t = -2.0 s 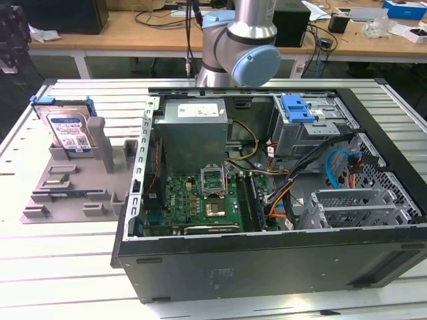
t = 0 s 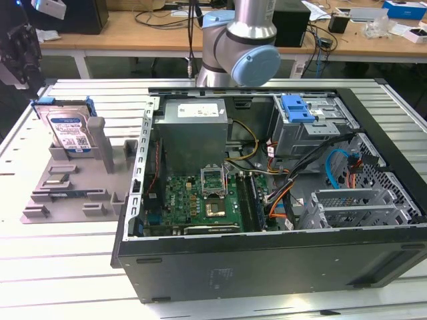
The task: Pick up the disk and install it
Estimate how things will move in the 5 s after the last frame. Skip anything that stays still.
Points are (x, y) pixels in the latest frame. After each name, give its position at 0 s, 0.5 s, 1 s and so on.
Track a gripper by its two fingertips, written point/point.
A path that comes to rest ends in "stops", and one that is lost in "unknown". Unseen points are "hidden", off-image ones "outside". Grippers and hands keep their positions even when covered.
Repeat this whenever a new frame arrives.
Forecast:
gripper: (40, 88)/(34, 99) (47, 94)/(41, 105) (51, 98)/(45, 109) (55, 101)/(49, 112) (59, 106)/(54, 117) (63, 109)/(57, 121) (64, 113)/(59, 125) stops

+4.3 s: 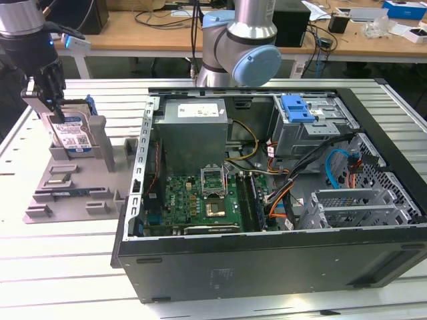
hard disk in blue caddy: (69, 127) (69, 127) (69, 127) (68, 126) (67, 122) (64, 115) (62, 112) (61, 107) (58, 102) (56, 97) (54, 92)
gripper: (64, 115)/(60, 123) (64, 115)/(60, 123) (64, 115)/(60, 124) (64, 115)/(60, 123) (62, 111)/(58, 119) (59, 103)/(55, 112) (56, 98)/(52, 106) (54, 93)/(50, 101) (52, 88)/(47, 95) (49, 82)/(45, 90) (47, 77)/(42, 84)

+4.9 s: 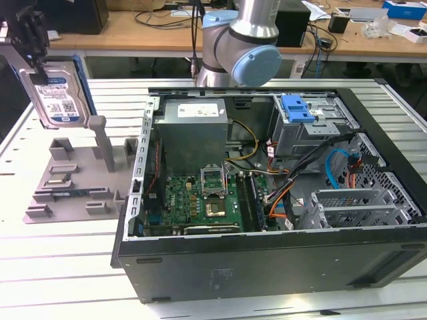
hard disk in blue caddy: (55, 93) (53, 87) (51, 81) (47, 71) (44, 62) (41, 53) (38, 45) (35, 37) (32, 28) (32, 23) (34, 21)
gripper: (47, 78)/(43, 85) (44, 70)/(39, 78) (41, 63)/(36, 71) (37, 54)/(31, 61) (33, 46)/(27, 53) (29, 36)/(23, 43) (25, 26)/(18, 33) (19, 14)/(12, 21) (15, 3)/(7, 9) outside outside

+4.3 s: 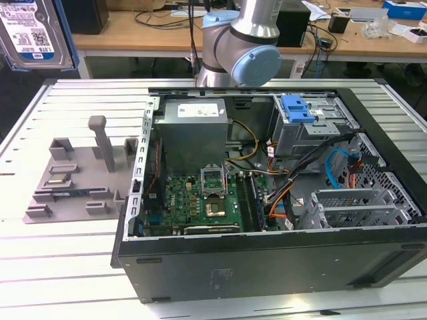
hard disk in blue caddy: (31, 23) (33, 22) (36, 20) (38, 18) (41, 16) (58, 16) (78, 16) (99, 15) (115, 15) (130, 15) (146, 15)
gripper: outside/(4, 3) outside outside outside outside outside outside outside outside outside outside

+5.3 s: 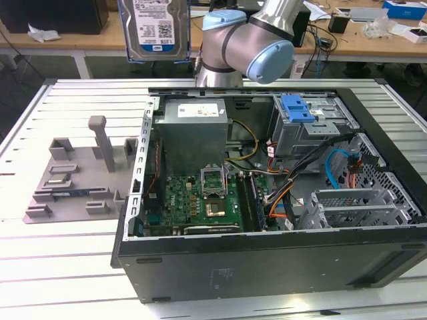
hard disk in blue caddy: (155, 15) (171, 15) (187, 15) (203, 15) (219, 15) (237, 15) (253, 15) (267, 15) (280, 15) (294, 15) (308, 15)

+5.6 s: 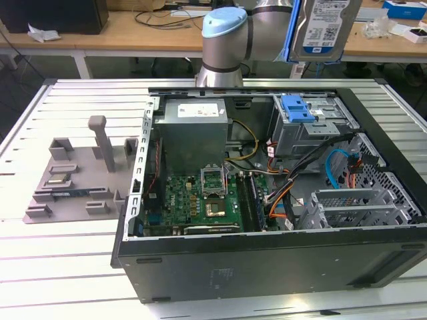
hard disk in blue caddy: (324, 15) (338, 15) (352, 16) (356, 16) (359, 17) (360, 19) (366, 25) (372, 31) (377, 37) (382, 42) (387, 47)
gripper: outside/(329, 0) outside/(343, 1) outside/(356, 1) outside/(363, 1) outside/(363, 2) outside/(367, 4) (364, 3)/(373, 9) (371, 9)/(381, 15) (377, 13)/(387, 20) (382, 17)/(393, 24) (386, 20)/(397, 27)

